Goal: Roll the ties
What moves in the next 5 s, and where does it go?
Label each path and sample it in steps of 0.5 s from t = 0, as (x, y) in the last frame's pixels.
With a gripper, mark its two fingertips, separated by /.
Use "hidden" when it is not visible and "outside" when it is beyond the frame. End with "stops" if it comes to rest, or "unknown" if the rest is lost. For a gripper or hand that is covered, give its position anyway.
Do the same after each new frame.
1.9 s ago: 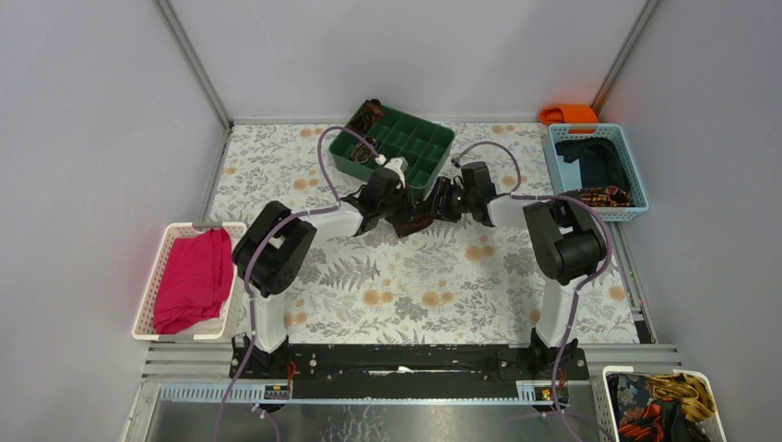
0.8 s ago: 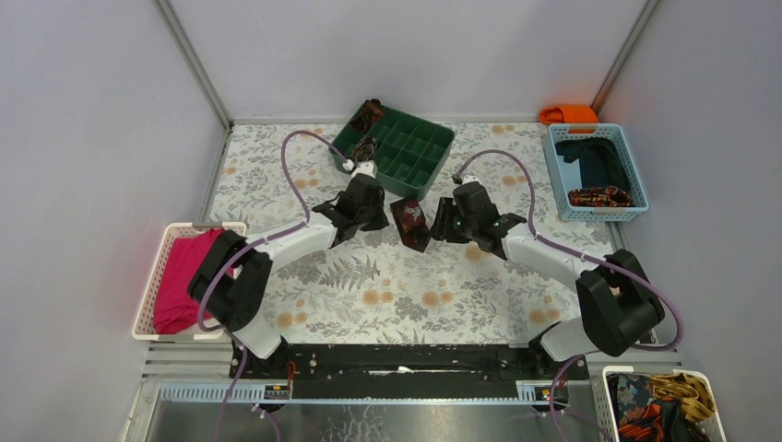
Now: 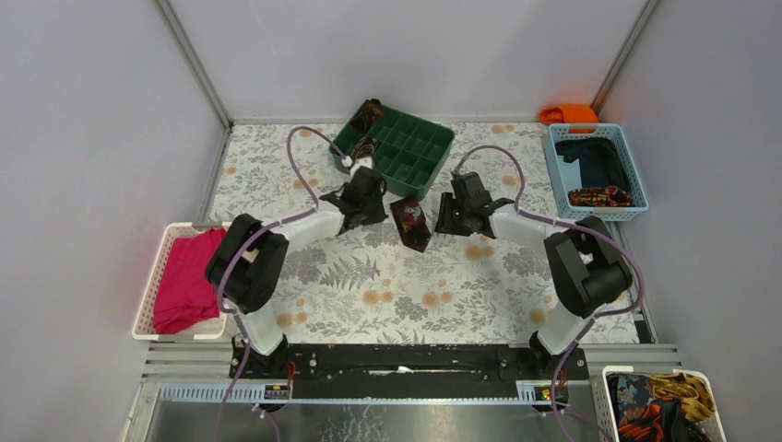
dark red patterned tie: (411, 223) (410, 223) (408, 218) (412, 213) (413, 212) (417, 223) (423, 239) (431, 243) stops
robot's left gripper: (382, 214)/(382, 214) (374, 184)/(374, 184) (380, 183)/(380, 183) (383, 186)/(383, 186) (388, 190)/(388, 190) (396, 201)/(396, 201) (398, 226)/(398, 226) (406, 249)/(406, 249) (398, 249)/(398, 249) (399, 248)/(399, 248) (403, 242)/(403, 242)
robot's right gripper: (436, 229)/(447, 230) (415, 246)/(415, 246) (415, 247)/(415, 247) (448, 229)/(448, 229) (433, 192)/(433, 192) (421, 200)/(421, 200) (422, 224)/(422, 224) (445, 208)/(445, 208) (457, 263)/(457, 263) (450, 253)/(450, 253) (460, 235)/(460, 235)

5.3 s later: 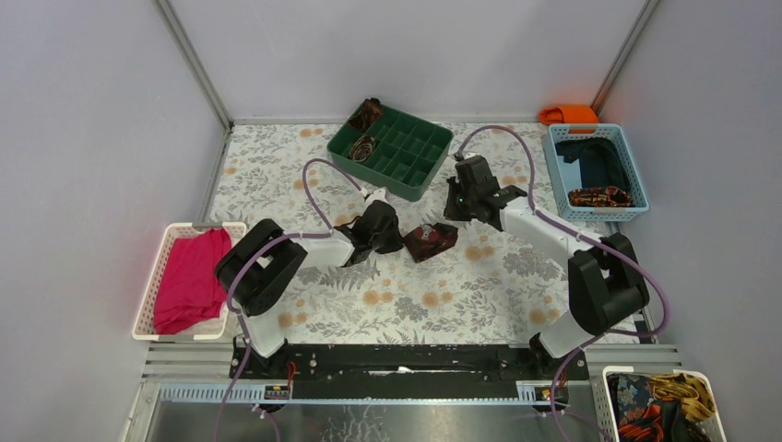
dark red patterned tie: (429, 242) (429, 242) (429, 242) (427, 242) (419, 246) (417, 251) (420, 254) stops
robot's left gripper: (405, 241)/(405, 241) (405, 241)/(405, 241) (407, 242)/(407, 242) (410, 236)/(410, 236) (415, 225)/(415, 225) (420, 233)/(420, 233) (424, 239)/(424, 239) (425, 242)/(425, 242) (416, 239)/(416, 239) stops
robot's right gripper: (445, 213)/(445, 213) (437, 227)/(437, 227) (435, 231)/(435, 231) (430, 235)/(430, 235) (421, 246)/(421, 246) (425, 250)/(425, 250) (443, 258)/(443, 258) (433, 256)/(433, 256) (422, 249)/(422, 249) (430, 244)/(430, 244) (443, 240)/(443, 240)

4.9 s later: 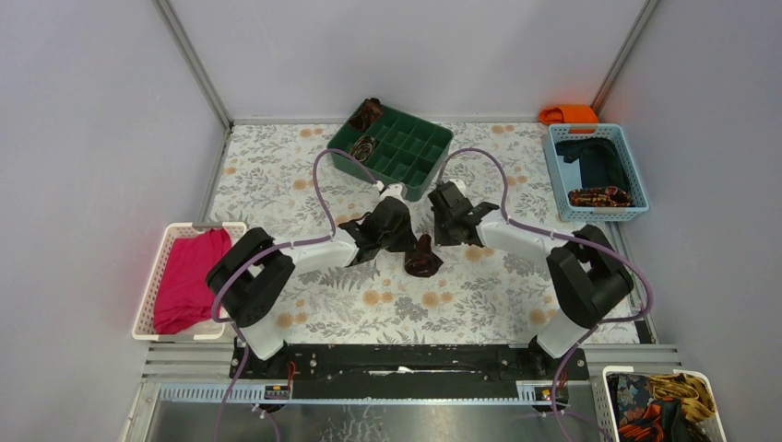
robot's left gripper: (418, 241)/(418, 241) (419, 242)/(419, 242) (422, 242)/(422, 242) (421, 242)/(421, 242) (423, 247)/(423, 247) (427, 248)/(427, 248) (427, 246)/(427, 246) (414, 237)/(414, 237) (416, 268)/(416, 268) (415, 295)/(415, 295) (409, 277)/(409, 277)
robot's right gripper: (441, 240)/(441, 240) (450, 270)/(450, 270) (431, 263)/(431, 263) (435, 257)/(435, 257) (453, 247)/(453, 247) (430, 255)/(430, 255) (432, 279)/(432, 279) (434, 276)/(434, 276) (441, 248)/(441, 248) (449, 230)/(449, 230) (449, 224)/(449, 224)

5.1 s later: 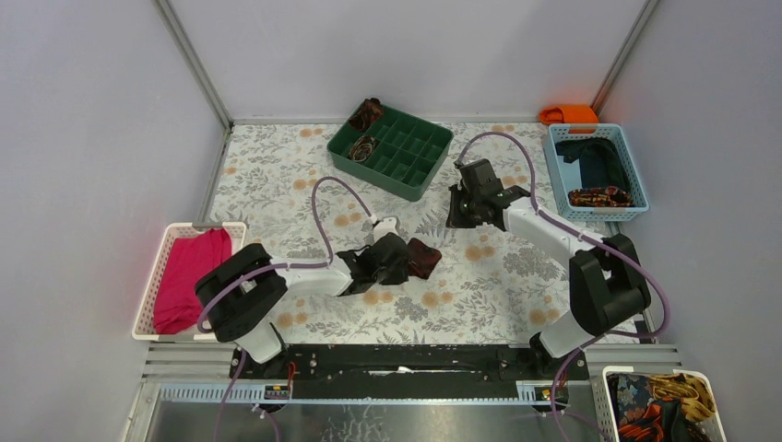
dark red patterned tie: (423, 259) (419, 256) (418, 255) (418, 255) (418, 255) (420, 255) (417, 257) (415, 259) (412, 261) stops
robot's left gripper: (407, 273)/(407, 273) (400, 248)/(400, 248) (397, 247)/(397, 247) (408, 252)/(408, 252) (413, 242)/(413, 242) (415, 249)/(415, 249) (409, 255)/(409, 255) (404, 259)/(404, 259) (399, 260)/(399, 260) stops
robot's right gripper: (448, 224)/(448, 224) (440, 231)/(448, 232) (431, 248)/(442, 252) (430, 248)/(438, 256) (431, 250)/(437, 257) (430, 251)/(438, 259) (429, 248)/(439, 256) (424, 234)/(438, 239) (397, 251)/(414, 249) (397, 261)/(412, 257) (397, 257)/(408, 254)

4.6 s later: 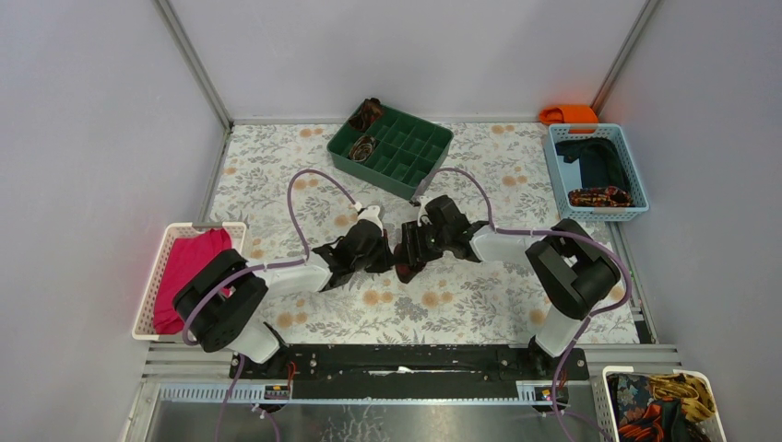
dark red patterned tie: (409, 263) (406, 259) (409, 231) (408, 156) (410, 170) (423, 180) (442, 184) (460, 188) (469, 189) stops
green compartment tray: (390, 149) (390, 149) (390, 149) (390, 149) (390, 149) (398, 157) (411, 162) (424, 167) (429, 168) stops
rolled brown tie: (365, 115) (365, 115) (365, 115) (365, 115) (365, 115) (373, 122) (383, 128) (394, 135) (397, 137) stops
rolled gold-patterned tie: (362, 148) (362, 148) (362, 148) (362, 148) (362, 148) (370, 157) (385, 164) (400, 171) (406, 173) stops
robot's left gripper: (398, 260)/(398, 260) (392, 261)/(392, 261) (368, 226)/(368, 226) (350, 215)/(350, 215) (355, 218)/(355, 218) (361, 216)/(361, 216) (367, 220)/(367, 220) (371, 223)/(371, 223) stops
robot's right gripper: (398, 261)/(412, 257) (399, 255)/(410, 251) (403, 224)/(415, 220) (402, 146)/(414, 146) (406, 160)/(418, 162) (421, 168)/(432, 171) (450, 173)/(462, 175) (461, 180)/(472, 183) (463, 183)/(474, 187) (472, 185)/(483, 188) (465, 191)/(476, 192)

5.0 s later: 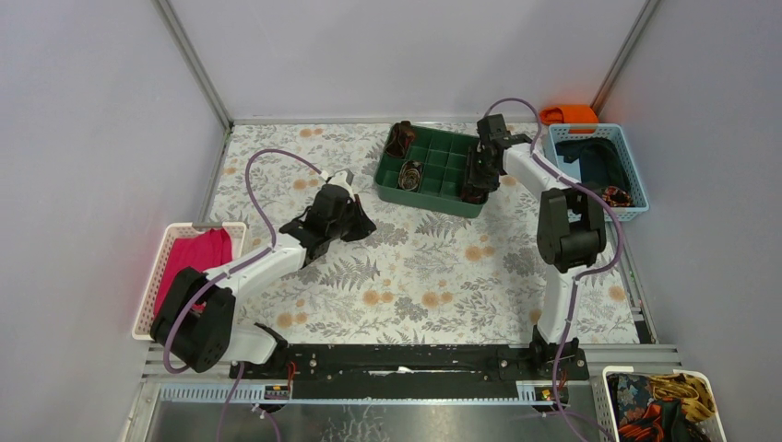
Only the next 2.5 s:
robot's right gripper: (465, 190)/(476, 192) (465, 196)/(476, 196) (453, 188)/(484, 190) (455, 190)/(485, 191) (463, 177)/(494, 177) (469, 158)/(502, 160)

